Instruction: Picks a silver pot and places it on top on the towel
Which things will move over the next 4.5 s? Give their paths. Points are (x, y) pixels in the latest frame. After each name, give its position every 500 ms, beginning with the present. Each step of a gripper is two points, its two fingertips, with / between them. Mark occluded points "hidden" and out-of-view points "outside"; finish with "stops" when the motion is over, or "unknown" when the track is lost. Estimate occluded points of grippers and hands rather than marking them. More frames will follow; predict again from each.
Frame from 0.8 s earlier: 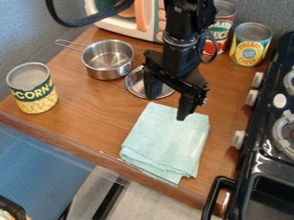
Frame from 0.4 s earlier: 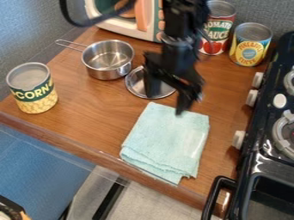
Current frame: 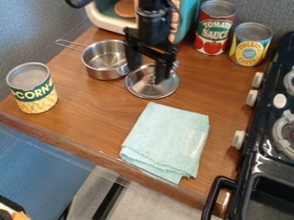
silver pot with wire handle: (107, 59) (107, 59) (107, 59) (100, 59) (104, 56) (126, 57) (148, 88) (156, 124) (156, 131) (155, 131)
black robot gripper: (133, 71)/(158, 84) (109, 59)/(133, 71) (102, 67)/(126, 79) (107, 68)/(119, 75) (118, 66)/(123, 70) (140, 68)/(144, 71) (160, 106)/(165, 110) (165, 148)/(169, 152) (160, 153)/(168, 169) (154, 131)/(178, 158)

